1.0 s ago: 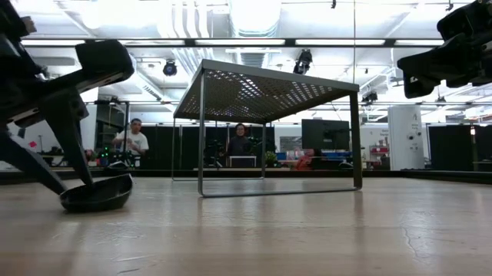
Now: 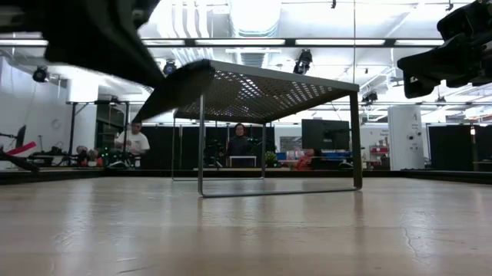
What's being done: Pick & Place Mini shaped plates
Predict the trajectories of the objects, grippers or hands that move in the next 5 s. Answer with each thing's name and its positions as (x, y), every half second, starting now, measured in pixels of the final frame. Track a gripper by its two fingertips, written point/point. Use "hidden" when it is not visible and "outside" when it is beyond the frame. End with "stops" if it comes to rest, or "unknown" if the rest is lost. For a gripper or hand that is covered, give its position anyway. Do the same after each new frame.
small black shaped plate: (174, 90) (219, 49) (252, 28) (254, 42) (256, 56) hidden hidden hidden hidden hidden hidden
robot's left gripper: (168, 73)/(168, 73) outside (259, 15)/(259, 15) (258, 36)/(258, 36) (264, 39)/(264, 39) (271, 55)/(271, 55) (275, 48)/(275, 48) outside outside (133, 34)/(133, 34) (117, 67)/(117, 67)

